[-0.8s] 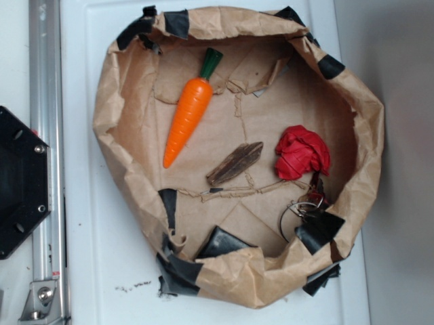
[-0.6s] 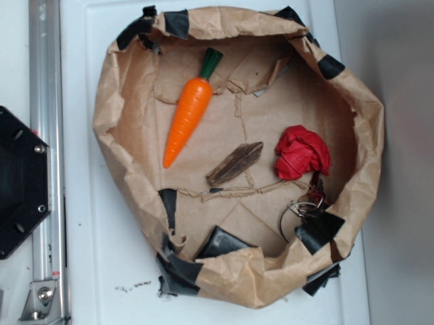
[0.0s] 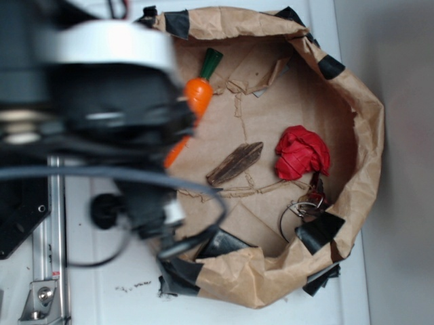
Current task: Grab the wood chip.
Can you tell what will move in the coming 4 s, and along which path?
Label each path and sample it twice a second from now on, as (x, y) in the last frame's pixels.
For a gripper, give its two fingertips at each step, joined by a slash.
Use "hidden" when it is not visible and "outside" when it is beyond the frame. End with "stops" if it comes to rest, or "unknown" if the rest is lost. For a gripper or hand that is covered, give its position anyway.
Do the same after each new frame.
brown wood chip: (235, 164) (235, 164) (237, 163) (238, 161) (232, 162) (225, 164) (224, 163) (220, 156) (231, 156)
crumpled red paper: (302, 153) (302, 153) (317, 147) (328, 125) (317, 110) (302, 98) (299, 96) (299, 96) hidden
black robot gripper: (139, 169)/(139, 108) (241, 172)/(232, 114) (286, 169)/(273, 120) (293, 157)/(281, 113) (268, 160)/(256, 118) (240, 168)/(227, 127) (232, 170)/(222, 141) (230, 164)/(223, 143) (250, 166)/(247, 145)

